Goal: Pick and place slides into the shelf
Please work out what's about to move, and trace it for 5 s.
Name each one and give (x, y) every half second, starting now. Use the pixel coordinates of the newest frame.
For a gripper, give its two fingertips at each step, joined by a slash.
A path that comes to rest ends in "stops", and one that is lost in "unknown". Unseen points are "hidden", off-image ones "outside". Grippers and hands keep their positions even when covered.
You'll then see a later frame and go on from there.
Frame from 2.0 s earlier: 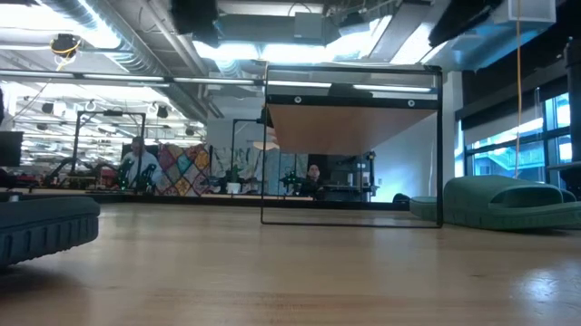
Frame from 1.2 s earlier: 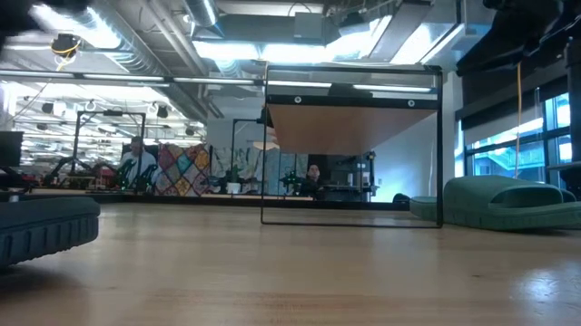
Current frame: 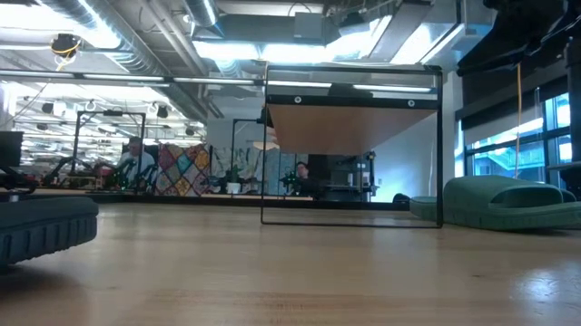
black slide sandal: (30, 228) (30, 228) (30, 228) (39, 228) (39, 231) (38, 234) (38, 234) (38, 234) (38, 234) (15, 197) (7, 169)
robot's left gripper: outside outside outside outside outside/(37, 85) outside outside outside outside/(21, 89) outside/(18, 103) outside

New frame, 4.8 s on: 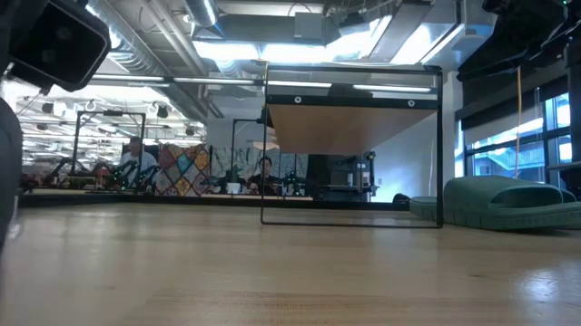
black slide sandal: (4, 168) (11, 172) (146, 79) (272, 13) (292, 21) (307, 28) stops
robot's left gripper: outside outside/(1, 97) (250, 0)/outside outside outside outside outside outside outside outside outside
robot's right gripper: (460, 76)/(459, 82) (460, 76)/(459, 82) (460, 76)/(459, 82) (452, 63)/(451, 71) (435, 27)/(436, 42) (395, 9)/(394, 30) (375, 3)/(373, 26) (372, 7)/(371, 29) outside/(372, 14) outside/(371, 17) outside/(370, 22)

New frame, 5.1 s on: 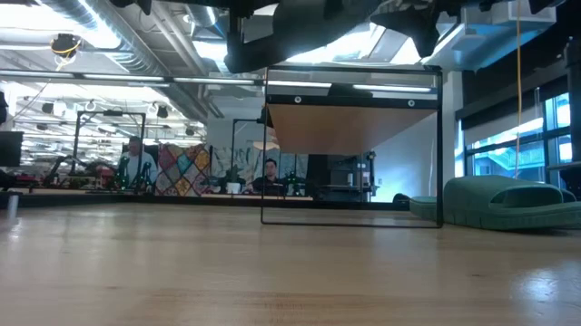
black slide sandal: (309, 26) (309, 26) (310, 27) (316, 29) (330, 33) (345, 37) (350, 41) (350, 60) (350, 71) (350, 74) (350, 77)
robot's right gripper: outside/(370, 23) outside/(357, 28) (359, 8)/(358, 17) (360, 12)/(359, 17) (381, 7)/(380, 12) (406, 19)/(406, 25) (403, 39)/(404, 45) (401, 57)/(402, 63) (402, 66)/(404, 72) (405, 74)/(406, 79) (407, 73)/(411, 89)

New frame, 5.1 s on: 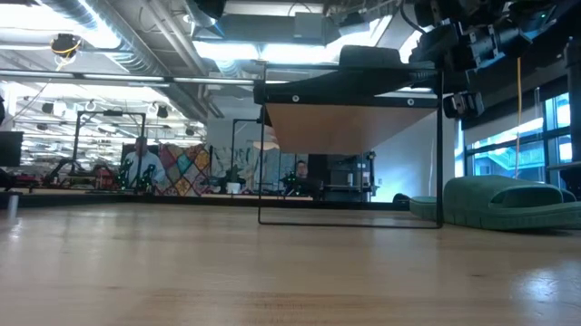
black slide sandal: (350, 77) (350, 77) (350, 77) (350, 77) (350, 77) (349, 76) (343, 75) (334, 76) (324, 77) stops
wooden shelf with black metal frame: (345, 138) (345, 138) (345, 138) (345, 138) (345, 138) (345, 138) (341, 138) (331, 138) (322, 138) (319, 138) (316, 138)
robot's left gripper: outside outside outside outside outside outside (251, 1)/outside stops
robot's right gripper: (407, 72)/(412, 88) (407, 72)/(411, 89) (407, 60)/(414, 96) (419, 56)/(426, 95) (409, 44)/(406, 75) (415, 42)/(399, 68) (398, 67)/(383, 89) (384, 78)/(371, 99) (383, 86)/(368, 106) (379, 93)/(366, 108) (379, 96)/(366, 111)

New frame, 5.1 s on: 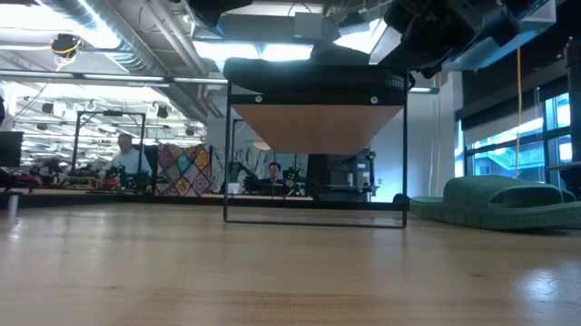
black slide sandal: (320, 74) (317, 71) (316, 72) (315, 76) (319, 79) (331, 80) (343, 81) (350, 81) stops
wooden shelf with black metal frame: (316, 138) (312, 138) (311, 138) (311, 138) (317, 138) (331, 137) (345, 137) (353, 137) stops
robot's left gripper: (251, 2)/outside (251, 2)/outside (257, 30)/(257, 12) (279, 74)/(282, 61) (276, 100)/(281, 87) (285, 94)/(290, 79) (289, 65)/(292, 45) (287, 54)/(288, 32) (297, 63)/(299, 42) (293, 75)/(295, 53) (290, 92)/(293, 72)
robot's right gripper: (377, 99)/(364, 113) (373, 102)/(361, 116) (373, 103)/(361, 116) (372, 102)/(361, 116) (373, 102)/(361, 116) (377, 104)/(365, 117) (399, 82)/(386, 96) stops

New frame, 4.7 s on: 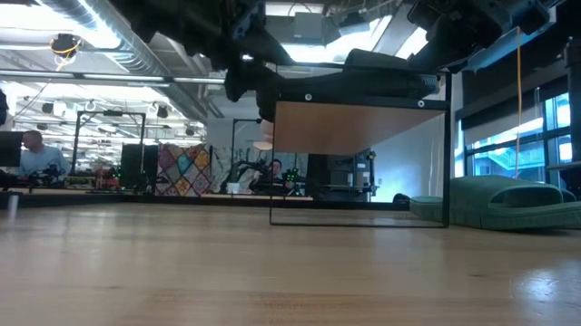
robot's left gripper: (290, 86)/(292, 65) (290, 92)/(293, 72) (289, 93)/(292, 72) (289, 65)/(291, 41) (281, 9)/outside (280, 3)/outside (280, 4)/outside (278, 8)/outside (268, 33)/(263, 6) (268, 35)/(261, 13) (264, 42)/(256, 23)
robot's right gripper: (400, 83)/(387, 97) (402, 78)/(389, 93) (418, 46)/(404, 66) (421, 41)/(407, 62) (416, 63)/(405, 79) (415, 98)/(404, 110) (418, 56)/(408, 73) (500, 87)/(499, 103) (537, 148)/(525, 149) (513, 157)/(506, 157) (542, 180)/(533, 172)

